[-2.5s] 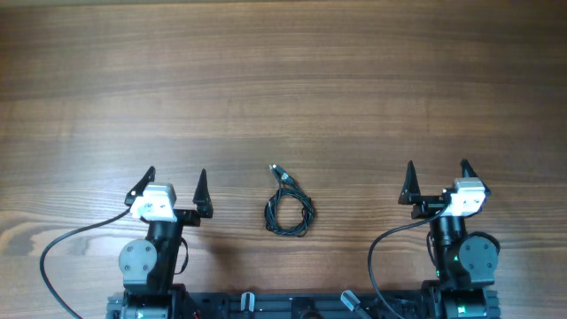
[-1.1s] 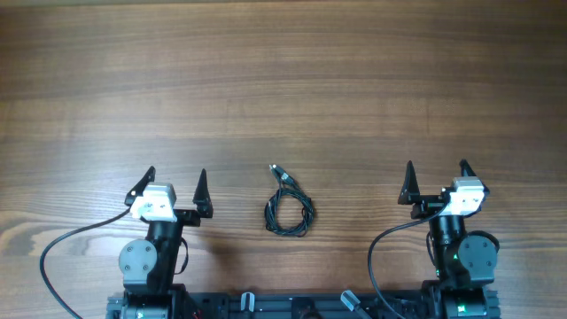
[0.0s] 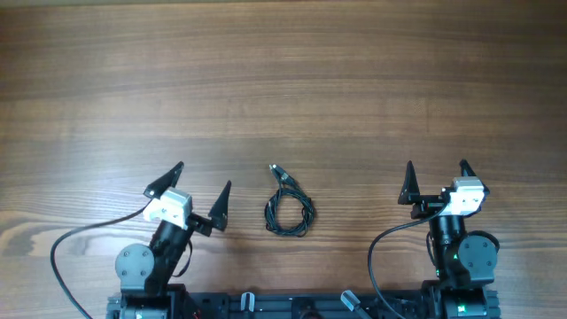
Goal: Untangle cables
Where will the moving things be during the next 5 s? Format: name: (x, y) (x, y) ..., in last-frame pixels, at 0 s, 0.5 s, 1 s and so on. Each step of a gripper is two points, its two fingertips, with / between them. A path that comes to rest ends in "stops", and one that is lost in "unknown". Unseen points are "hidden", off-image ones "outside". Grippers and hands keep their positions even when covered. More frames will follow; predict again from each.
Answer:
tangled black cable bundle: (289, 207) (289, 207) (289, 207) (289, 207) (289, 207) (289, 207) (287, 182) (286, 156) (293, 149) (308, 157) (318, 158)
robot's left gripper: (183, 162)/(228, 181) (194, 145)/(235, 160) (282, 158)/(306, 195) (265, 185)/(296, 214) (267, 182)/(294, 206) (268, 189)/(285, 204) (273, 191)/(273, 191) (257, 133)/(257, 133) (267, 137)/(268, 137) (276, 139)/(277, 139) (308, 141)/(308, 141)
robot's right gripper: (410, 162)/(460, 161) (410, 162)/(460, 161) (410, 162)/(460, 161) (410, 162)/(460, 161) (410, 162)/(460, 161) (410, 162)/(460, 161) (410, 162)/(460, 161) (410, 162)/(460, 161) (390, 170)/(431, 163) (353, 144)/(381, 125) (346, 155)/(358, 132)

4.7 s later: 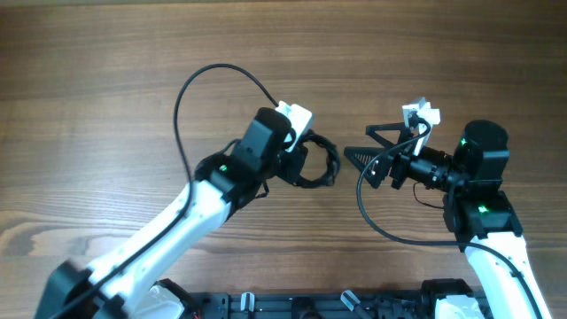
tangled black cable bundle: (314, 159) (321, 157) (324, 168) (321, 165) (307, 144) (294, 123) (284, 109) (297, 114) (315, 125) stops
robot's left gripper: (299, 144)/(299, 144) (308, 141)/(308, 141) (313, 147)/(313, 147) (310, 149)/(310, 149) (321, 173)/(321, 174) (286, 120)/(286, 120) (258, 97)/(258, 97) (273, 110)/(273, 110) (298, 118)/(298, 118) stops
robot's right gripper: (346, 150)/(367, 129) (346, 161)/(351, 140) (346, 171)/(349, 143) (345, 166)/(352, 138) (345, 167)/(352, 137) (345, 168)/(352, 137) (346, 165)/(352, 133) (348, 166)/(351, 132) (348, 167)/(350, 137) (349, 151)/(349, 150) (360, 126)/(360, 126)

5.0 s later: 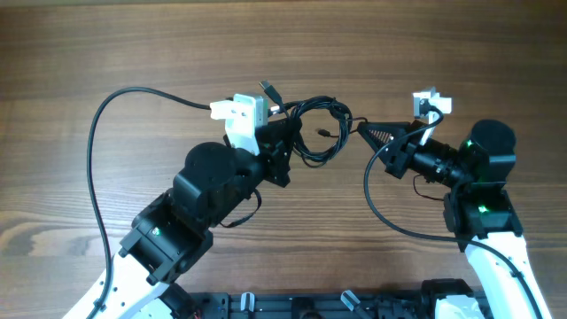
tangled black cable bundle: (317, 126) (305, 120) (324, 163) (323, 163) (326, 163) (328, 163) (332, 169) (340, 173) (333, 169) (308, 157) (265, 128)
robot's left gripper: (297, 120)/(298, 120) (286, 113)/(286, 113) (313, 152)/(313, 153) (309, 140)/(309, 141) (294, 130)/(294, 130) (304, 137)/(305, 138) (317, 155)/(317, 155) (325, 165)/(325, 165) (339, 181)/(340, 181) (284, 141)/(285, 141) (242, 119)/(242, 119)
robot's right gripper: (360, 126)/(360, 126) (346, 159)/(353, 132) (349, 140)/(362, 123) (346, 159)/(354, 131) (346, 153)/(357, 129) (345, 158)/(356, 131) (348, 144)/(363, 125) (350, 139)/(365, 121) (360, 128)/(384, 125) (370, 124)/(402, 129) (398, 131)/(435, 140)

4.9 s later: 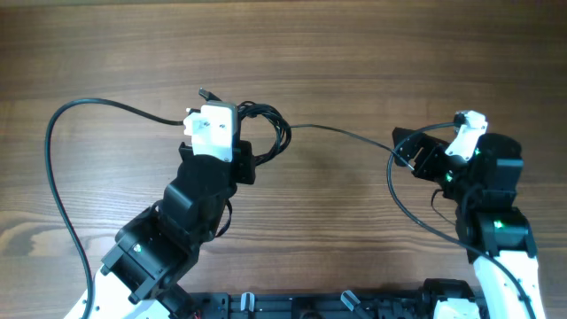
tangled black cable bundle: (271, 131) (242, 114) (259, 125) (326, 166) (344, 178) (361, 188) (361, 180) (333, 161) (322, 133) (354, 145) (364, 151)
robot's left gripper: (234, 116)/(234, 116) (232, 102)/(233, 102) (261, 109)/(261, 110) (348, 169)/(348, 169) (345, 159)/(346, 160) (368, 173)/(368, 174) (379, 199)/(379, 200) (323, 127)/(323, 127) (311, 105)/(311, 105) (351, 123)/(352, 123) (328, 104)/(362, 137)
robot's right gripper: (395, 131)/(430, 142) (403, 132)/(441, 139) (380, 142)/(415, 129) (379, 163)/(417, 134) (376, 168)/(415, 135) (374, 169)/(411, 131) (413, 114)/(461, 114) (400, 146)/(445, 144) (364, 159)/(384, 146) (364, 159)/(378, 139) (373, 147)/(373, 147)

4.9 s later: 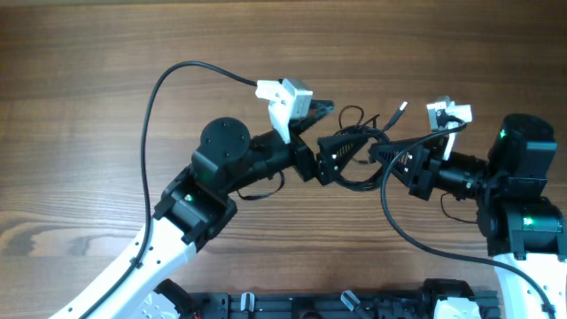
tangled black cable bundle: (363, 153) (366, 143) (360, 152) (354, 160) (354, 161) (356, 159) (361, 150) (361, 147) (356, 135) (371, 129) (364, 126)
robot's left gripper: (336, 105)/(367, 137) (332, 141)/(351, 195) (361, 183)/(359, 218) (361, 186)/(360, 214) (362, 194)/(362, 205) (370, 195)/(370, 196) (376, 165)/(376, 165) (346, 127)/(346, 128) (319, 117)/(319, 117) (253, 98)/(264, 94) (290, 127)/(337, 162)
robot's right gripper: (372, 148)/(372, 148) (378, 137)/(379, 137) (367, 152)/(367, 151) (363, 161)/(363, 160) (363, 162)/(363, 161) (365, 157)/(365, 157) (372, 149)/(373, 148) (371, 148)/(372, 148) (374, 134)/(375, 134) (392, 121)/(392, 121) (386, 110)/(386, 110)

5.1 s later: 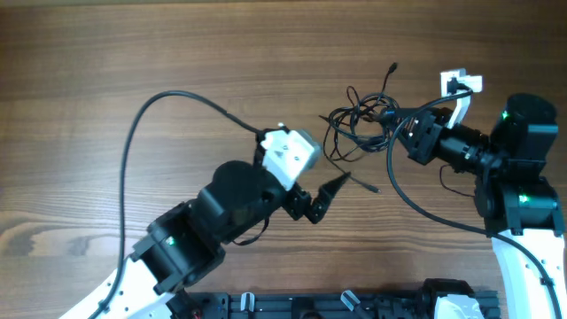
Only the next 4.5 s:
tangled black cable bundle: (361, 126) (358, 129) (354, 134) (353, 148) (353, 158) (356, 150) (312, 109) (326, 100) (332, 108) (329, 112)
robot's left gripper: (306, 132)/(347, 174) (317, 142)/(353, 187) (334, 161)/(334, 161) (285, 139)/(326, 189) (329, 133)/(361, 188) (355, 145)/(356, 146) (281, 89)/(281, 89) (332, 97)/(333, 97) (241, 67)/(260, 56) (267, 90)/(318, 136)
robot's right gripper: (382, 112)/(382, 112) (372, 120)/(372, 120) (373, 117)/(373, 116) (371, 123)/(371, 122) (369, 149)/(369, 148) (368, 146)/(368, 145) (373, 109)/(382, 111) (329, 133)/(335, 126) (331, 134)/(331, 134) (326, 150)/(326, 150)

